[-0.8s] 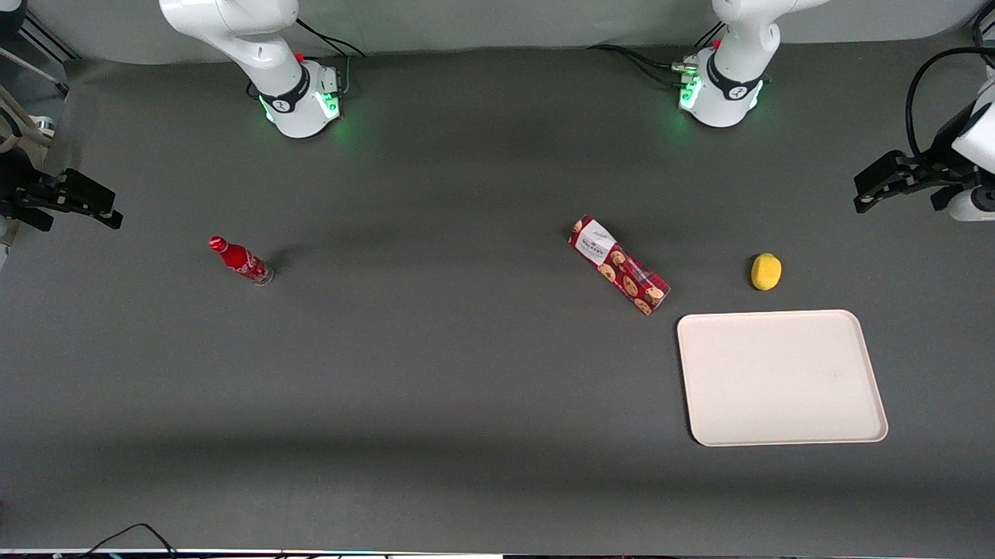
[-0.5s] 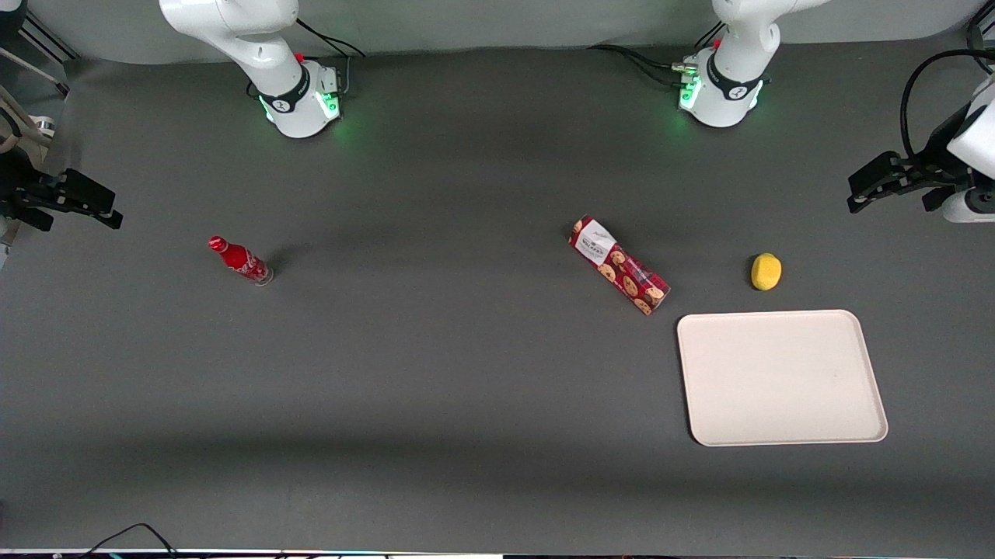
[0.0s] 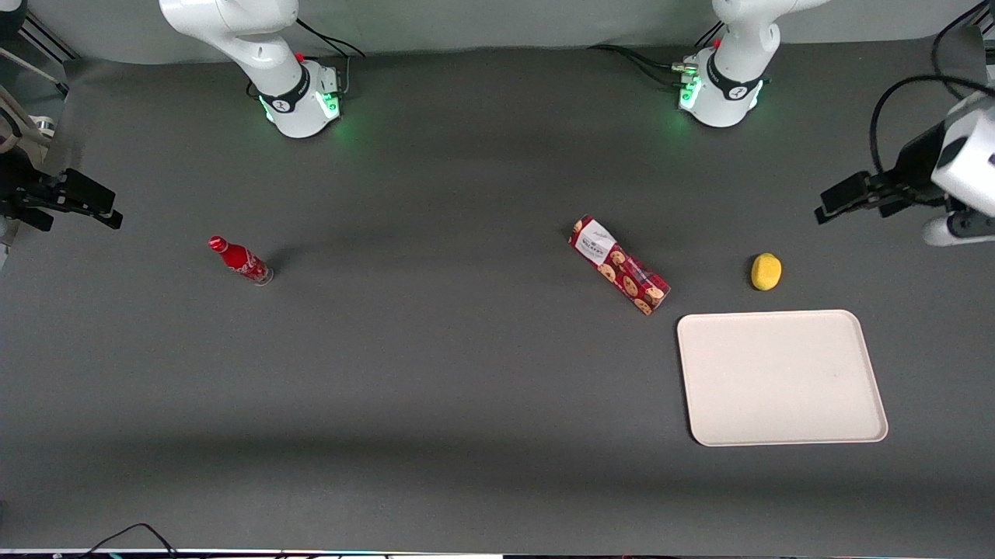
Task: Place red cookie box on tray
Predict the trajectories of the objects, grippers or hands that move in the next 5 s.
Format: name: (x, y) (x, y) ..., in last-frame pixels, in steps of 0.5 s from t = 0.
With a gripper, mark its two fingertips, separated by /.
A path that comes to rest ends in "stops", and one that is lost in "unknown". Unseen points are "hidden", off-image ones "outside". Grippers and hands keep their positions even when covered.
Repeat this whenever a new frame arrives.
red cookie box: (619, 266) (619, 266) (619, 266) (619, 266) (617, 267) (651, 278) (737, 296) (824, 313) (872, 335) (876, 362) (871, 369)
gripper: (816, 219)/(874, 213) (689, 284)/(727, 259) (616, 275)/(644, 248) (598, 273)/(622, 248) (600, 267)/(611, 256) (606, 264)/(608, 263) (639, 264)/(641, 262) (795, 299)/(798, 298) (896, 326)/(900, 326) (874, 355)/(877, 355) (855, 358)/(857, 358)

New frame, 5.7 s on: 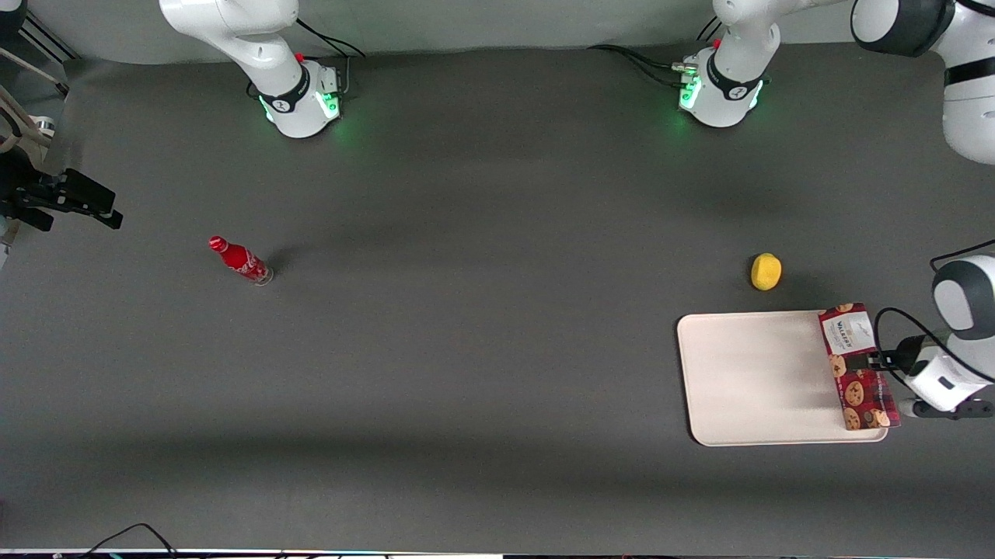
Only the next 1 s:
gripper: (847, 364)/(882, 363) (890, 351)/(942, 349) (869, 265)/(932, 264)

